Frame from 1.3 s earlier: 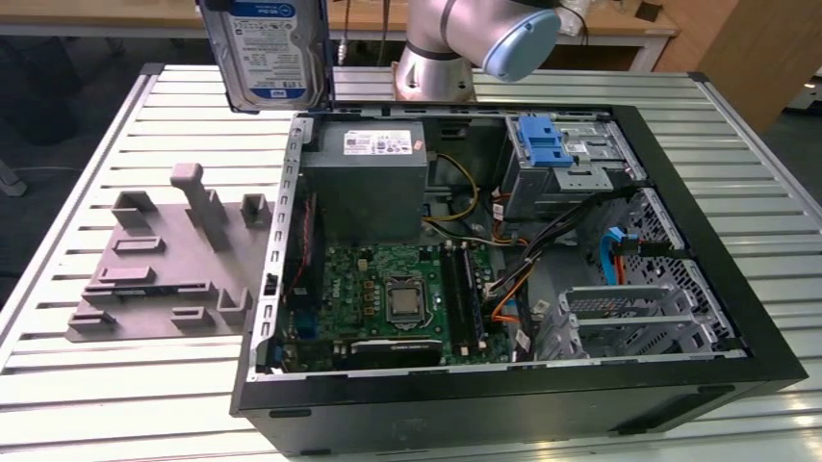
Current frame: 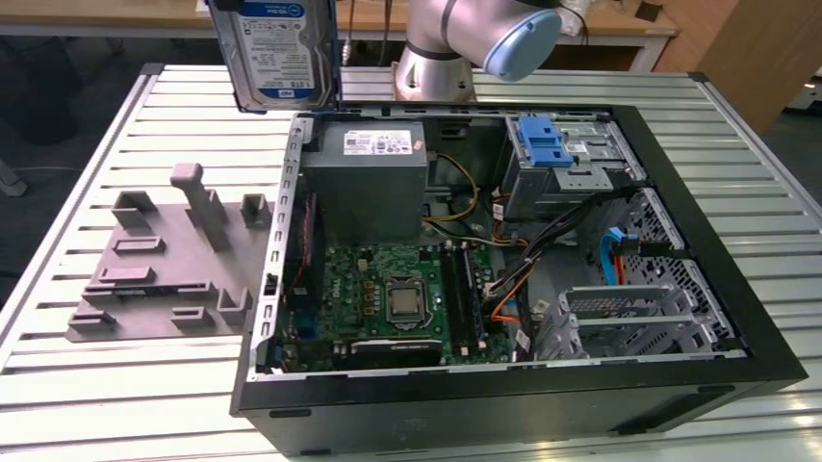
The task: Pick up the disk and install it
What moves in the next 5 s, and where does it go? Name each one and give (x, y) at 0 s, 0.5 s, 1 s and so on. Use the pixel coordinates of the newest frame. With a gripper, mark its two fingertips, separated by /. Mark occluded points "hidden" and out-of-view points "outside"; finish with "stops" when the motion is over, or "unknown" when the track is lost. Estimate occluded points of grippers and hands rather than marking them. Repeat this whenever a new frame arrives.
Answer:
hard disk in blue caddy: (279, 49) (281, 50) (283, 50) (284, 51) (286, 51) (289, 52) (293, 54) (297, 55) (303, 55) (310, 55) (311, 55)
gripper: outside/(230, 7) outside/(233, 8) outside/(237, 8) outside/(237, 10) outside/(237, 11) outside/(242, 12) outside/(245, 14) (253, 1)/(248, 16) (261, 1)/(256, 16) (268, 2)/(264, 17) (269, 2)/(265, 17)

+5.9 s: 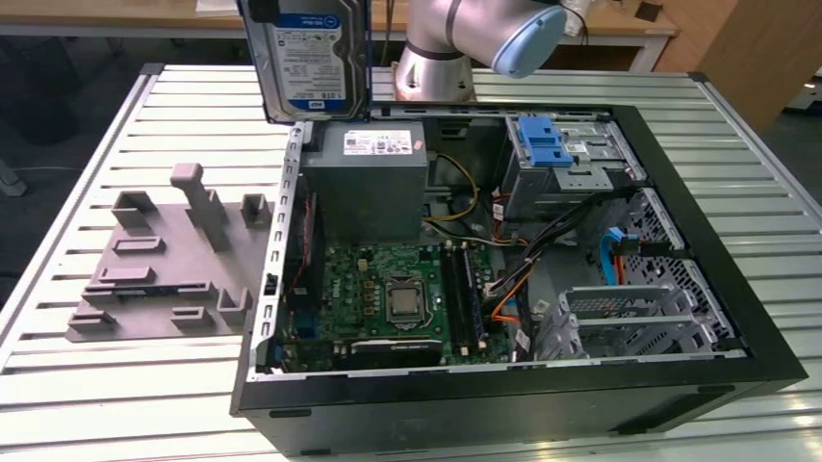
hard disk in blue caddy: (311, 56) (314, 57) (317, 58) (320, 58) (323, 58) (325, 58) (326, 58) (326, 59) (327, 60) (333, 60) (339, 60)
gripper: (269, 4)/(264, 19) (272, 4)/(267, 19) (275, 5)/(271, 20) (278, 5)/(274, 20) (282, 5)/(278, 20) (285, 5)/(282, 20) (285, 5)/(282, 20) (285, 7)/(281, 22) (286, 8)/(282, 23) (291, 8)/(288, 23) (299, 8)/(296, 23)

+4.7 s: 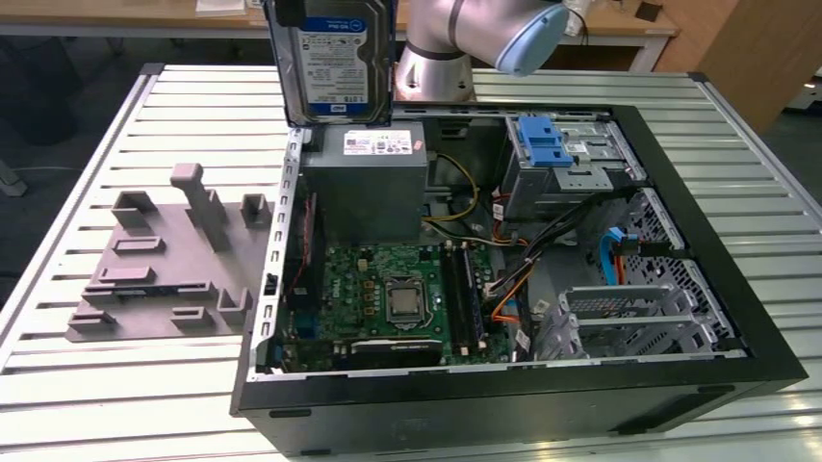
hard disk in blue caddy: (335, 60) (341, 60) (347, 60) (348, 60) (349, 61) (352, 61) (361, 62) (374, 62) (388, 64) (402, 66) (406, 75)
gripper: (294, 8)/(291, 23) (302, 8)/(298, 23) (307, 8)/(304, 23) (307, 8)/(305, 23) (307, 10)/(305, 25) (311, 11)/(308, 26) (321, 11)/(319, 26) (335, 12)/(333, 27) (355, 12)/(355, 27) (367, 16)/(367, 31) (367, 28)/(367, 45)

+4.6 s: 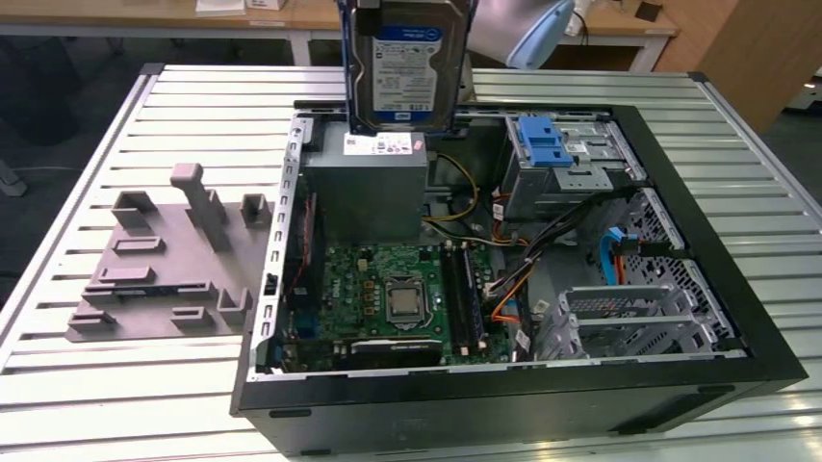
hard disk in blue caddy: (405, 67) (407, 77) (409, 87) (414, 96) (428, 103) (441, 110) (454, 118) (464, 127) (473, 136) (483, 146) (492, 158)
gripper: (367, 18)/(367, 34) (367, 31)/(367, 48) (367, 44)/(367, 63) (369, 56)/(369, 75) (384, 61)/(385, 81) (401, 66)/(403, 86) (405, 77)/(407, 98) (409, 90)/(411, 112) (429, 94)/(432, 117) (438, 103)/(442, 127) (441, 117)/(445, 142)

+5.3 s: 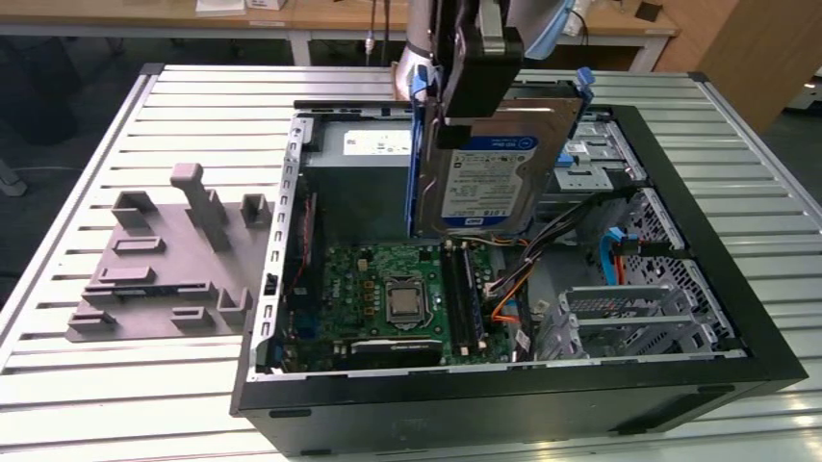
hard disk in blue caddy: (493, 160) (494, 157) (495, 155) (495, 155) (495, 155) (495, 155) (497, 159) (503, 164) (518, 165) (527, 172) (532, 184)
gripper: (442, 118)/(446, 143) (443, 114)/(448, 138) (444, 113)/(448, 137) (444, 113)/(449, 137) (444, 113)/(449, 137) (444, 113)/(449, 137) (446, 119)/(450, 144) (454, 122)/(459, 148) (475, 123)/(482, 148) (478, 128)/(484, 154) (481, 143)/(488, 170)

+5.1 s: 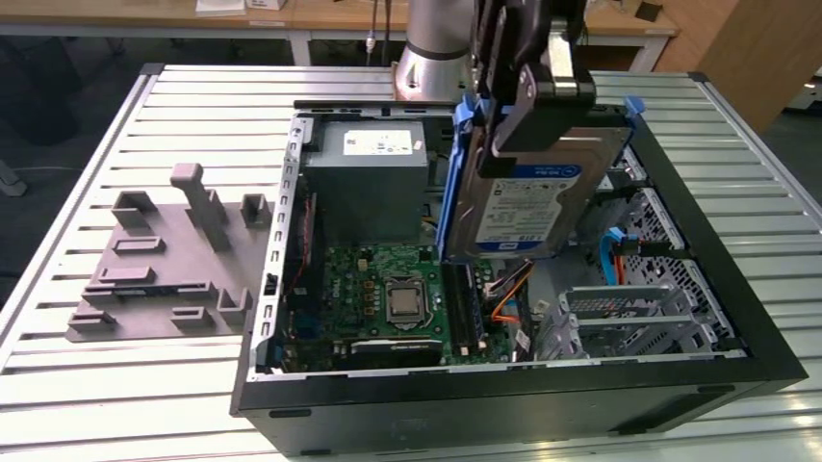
hard disk in blue caddy: (533, 187) (550, 192) (560, 205) (568, 222) (582, 226) (594, 226) (598, 226) (599, 226) (603, 226) (610, 228) (618, 231)
gripper: (483, 145)/(490, 173) (502, 151)/(510, 179) (509, 166)/(518, 195) (516, 183)/(526, 214) (535, 186)/(546, 218) (548, 186)/(560, 218) (548, 186)/(560, 218) (549, 186)/(560, 218) (552, 186)/(563, 218) (563, 188)/(576, 219) (569, 192)/(582, 224)

